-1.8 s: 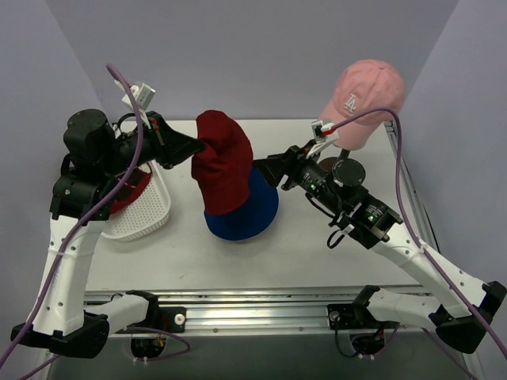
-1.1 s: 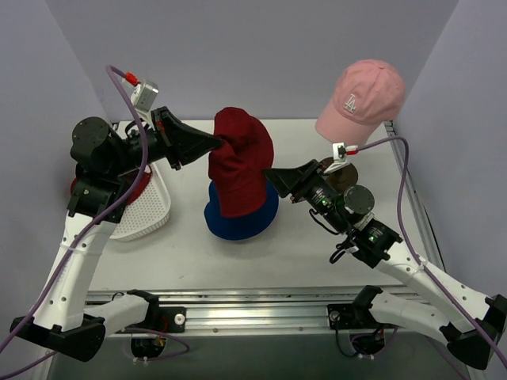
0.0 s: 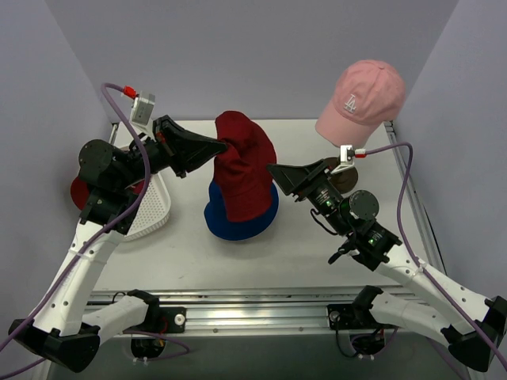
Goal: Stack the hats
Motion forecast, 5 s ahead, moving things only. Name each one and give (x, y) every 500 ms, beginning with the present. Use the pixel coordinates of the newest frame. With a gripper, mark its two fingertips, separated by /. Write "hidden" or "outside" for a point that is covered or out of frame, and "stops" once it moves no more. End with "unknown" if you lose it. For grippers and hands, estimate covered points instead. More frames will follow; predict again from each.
dark red bucket hat: (244, 166) (242, 167) (233, 170) (217, 165) (199, 167) (205, 174) (233, 189) (242, 194) stops
robot's left gripper: (225, 143)/(225, 143) (225, 142)/(225, 142) (224, 148)/(224, 148) (193, 146)/(193, 146) (169, 148)/(169, 148) (187, 165)/(187, 165) (211, 173)/(216, 174) (204, 168)/(220, 170) (196, 170)/(211, 168) (198, 181)/(210, 177) (195, 187)/(203, 181)
robot's right gripper: (267, 164)/(273, 166) (268, 165)/(270, 166) (267, 166)/(268, 166) (240, 159)/(242, 158) (214, 158)/(216, 157) (232, 173)/(233, 172) (259, 181)/(261, 181) (276, 195)/(278, 195) stops

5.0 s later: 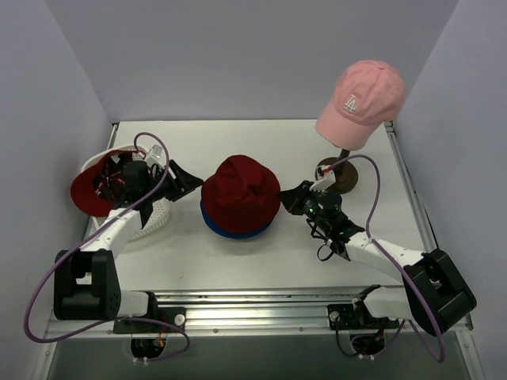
robot's left gripper: (195, 187)/(203, 181) (202, 182)/(207, 177) (203, 184)/(208, 180) (207, 185)/(207, 185) (202, 192)/(202, 192) (204, 194)/(204, 194) (205, 193)/(205, 193) (189, 199)/(197, 195) (207, 216)/(217, 212) (204, 226)/(214, 220) (207, 223)/(214, 217)
robot's right gripper: (279, 192)/(280, 193) (279, 193)/(281, 193) (279, 193)/(281, 193) (279, 194)/(281, 194) (279, 196)/(280, 196) (276, 199)/(278, 200) (274, 201)/(276, 201) (274, 206)/(276, 206) (272, 207)/(274, 208) stops

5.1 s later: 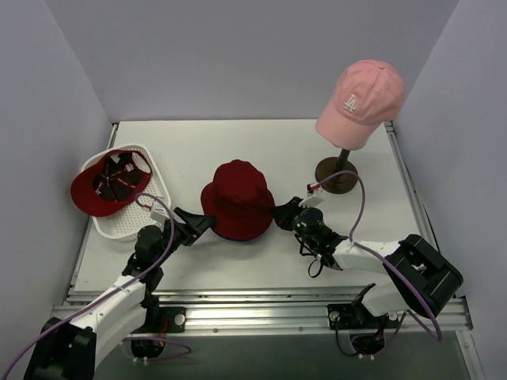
red baseball cap: (111, 183) (111, 183) (111, 183) (111, 183) (111, 183) (111, 183) (111, 183) (111, 183) (111, 183) (111, 181) (112, 173)
robot's left gripper: (208, 223)/(215, 217) (212, 220)/(213, 218) (215, 217)/(215, 217) (207, 219)/(211, 215) (166, 186)/(181, 176) (104, 171)/(119, 156) (66, 202)/(84, 187) (76, 219)/(91, 204) (82, 216)/(95, 205) (87, 207)/(89, 206) (85, 197)/(86, 196)
robot's right gripper: (271, 209)/(272, 209) (268, 210)/(269, 210) (269, 209)/(270, 209) (274, 209)/(277, 210) (292, 202)/(300, 204) (300, 207)/(308, 208) (291, 215)/(297, 214) (293, 215)/(299, 214) stops

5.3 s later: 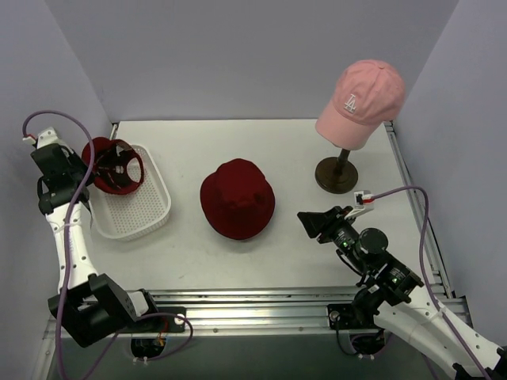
red baseball cap: (113, 165) (135, 134) (185, 104) (244, 125) (275, 144) (280, 135) (282, 119) (284, 96) (333, 27) (358, 40) (383, 54)
robot's left gripper: (87, 171)/(87, 171) (106, 139)/(106, 139) (140, 114)/(140, 114) (194, 129)/(194, 129) (233, 144)/(233, 144) (240, 150)/(240, 150) (239, 156)/(239, 156) (197, 148)/(215, 163) (228, 143)/(246, 154) (246, 165)/(263, 173) (249, 173)/(264, 182)
robot's right gripper: (298, 213)/(305, 213) (314, 186)/(324, 183) (279, 149)/(295, 140) (278, 130)/(289, 131) (285, 133)/(287, 142) (283, 135)/(286, 146) (276, 139)/(276, 141) (273, 139)/(274, 140) (325, 59)/(327, 60) (376, 67)/(375, 69) (386, 88)/(384, 89)

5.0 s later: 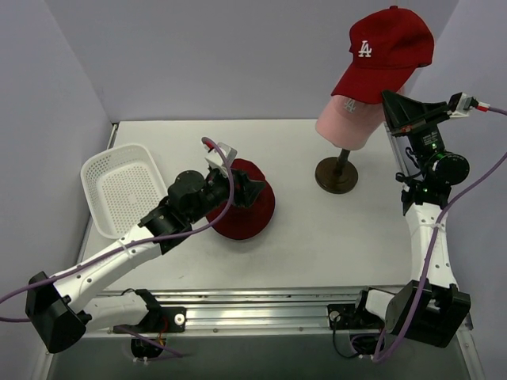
red baseball cap: (385, 55) (383, 63) (380, 72) (378, 76) (378, 72) (370, 75) (371, 83) (373, 88) (377, 90) (373, 87) (370, 86)
robot's left gripper: (249, 174)/(264, 182) (263, 157)/(278, 166) (303, 128)/(318, 134) (317, 126)/(331, 129) (322, 119)/(336, 121) (327, 113)/(341, 113) (328, 119)/(342, 119) (329, 121)/(343, 120) (331, 119)/(345, 118) (328, 119)/(342, 118) (321, 124)/(337, 124)
robot's right gripper: (385, 90)/(384, 91) (385, 101)/(384, 102) (383, 112)/(381, 113) (382, 113)/(380, 114) (382, 106)/(380, 108) (369, 109)/(367, 110) (366, 119)/(365, 121) (367, 123)/(366, 124) (367, 127)/(366, 128) (366, 129)/(366, 130) (373, 131)/(374, 135)

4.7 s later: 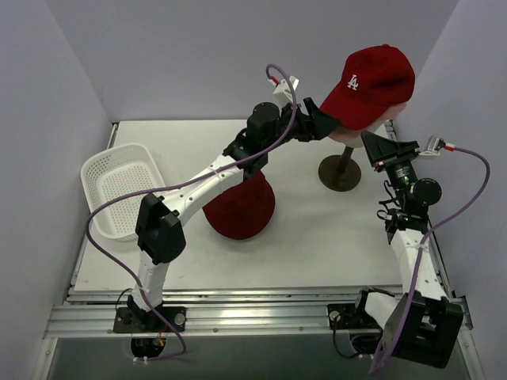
robot's left gripper: (325, 122)/(340, 122) (316, 123)/(334, 124) (313, 108)/(334, 114) (323, 124)/(344, 133) (325, 142)/(344, 152) (300, 141)/(321, 152) (275, 158)/(296, 169) (253, 183)/(273, 194) (249, 189)/(268, 200) (271, 136)/(294, 147) (290, 132)/(313, 143)
robot's right gripper: (365, 132)/(365, 134) (393, 122)/(396, 126) (395, 117)/(400, 123) (389, 117)/(394, 122) (380, 122)/(384, 126) (366, 118)/(369, 122) (356, 120)/(360, 125) (353, 122)/(354, 125) (354, 128)/(356, 132) (385, 124)/(391, 132) (417, 97)/(422, 106)

